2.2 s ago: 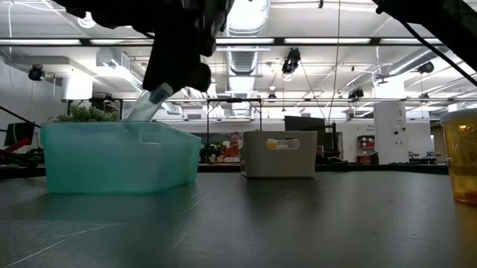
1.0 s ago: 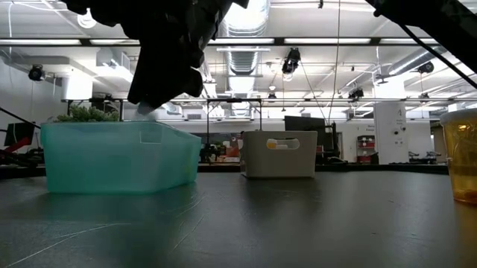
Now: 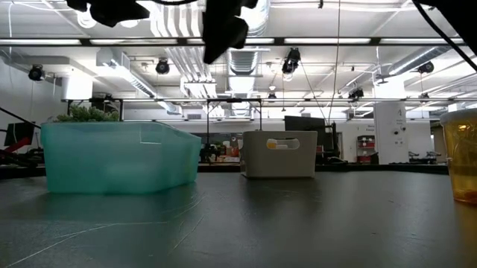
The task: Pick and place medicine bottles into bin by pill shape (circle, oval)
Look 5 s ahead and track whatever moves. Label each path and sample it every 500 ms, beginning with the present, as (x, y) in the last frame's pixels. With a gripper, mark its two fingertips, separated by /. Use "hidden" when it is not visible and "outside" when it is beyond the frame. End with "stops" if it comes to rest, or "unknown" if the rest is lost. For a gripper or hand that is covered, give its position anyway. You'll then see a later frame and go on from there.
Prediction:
amber medicine bottle: (471, 156) (471, 156) (471, 156) (471, 156) (471, 156) (471, 156) (471, 156) (459, 137) (443, 113) (374, 72) (312, 86)
right gripper: (207, 63)/(214, 59) (274, 56)/(279, 54) (357, 46)/(361, 43) (434, 53)/(443, 47) (467, 67)/(474, 68) (469, 88)/(476, 94) (461, 116)/(476, 121) (445, 109)/(463, 116) (426, 95)/(445, 104) (361, 56)/(378, 69) (305, 76)/(315, 83)

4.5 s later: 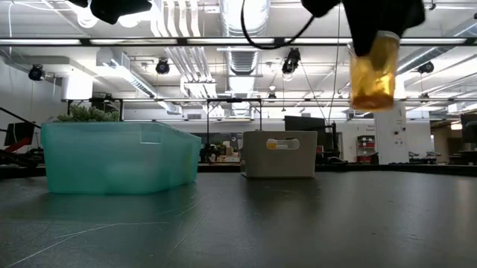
amber medicine bottle: (374, 72) (312, 86) (292, 111) (288, 130) (288, 143) (288, 144) (288, 145) (287, 151) stops
right gripper: (361, 56)/(378, 69) (305, 76)/(315, 83) (287, 102)/(295, 106) (284, 121)/(291, 123) (285, 135)/(291, 136) (284, 136)/(291, 135) (283, 132)/(290, 131) (280, 108)/(289, 109) (271, 81)/(275, 77) (276, 54)/(276, 42) (313, 41)/(319, 29)

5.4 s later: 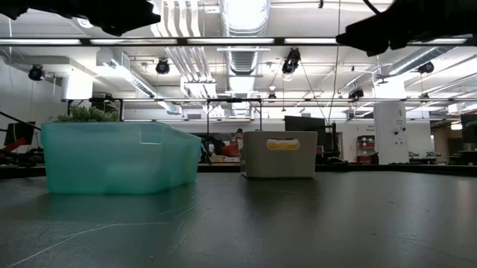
left gripper: (160, 16)/(158, 21) (144, 22)/(142, 28) (125, 24)/(125, 29) (114, 30)/(115, 36) (116, 39)/(117, 44) (117, 41)/(118, 46) (118, 43)/(119, 48) stops
right gripper: (336, 39)/(345, 28) (361, 42)/(371, 31) (369, 38)/(383, 27) (372, 46)/(386, 36) (368, 64)/(379, 52) (368, 67)/(379, 52) (367, 70)/(379, 52) stops

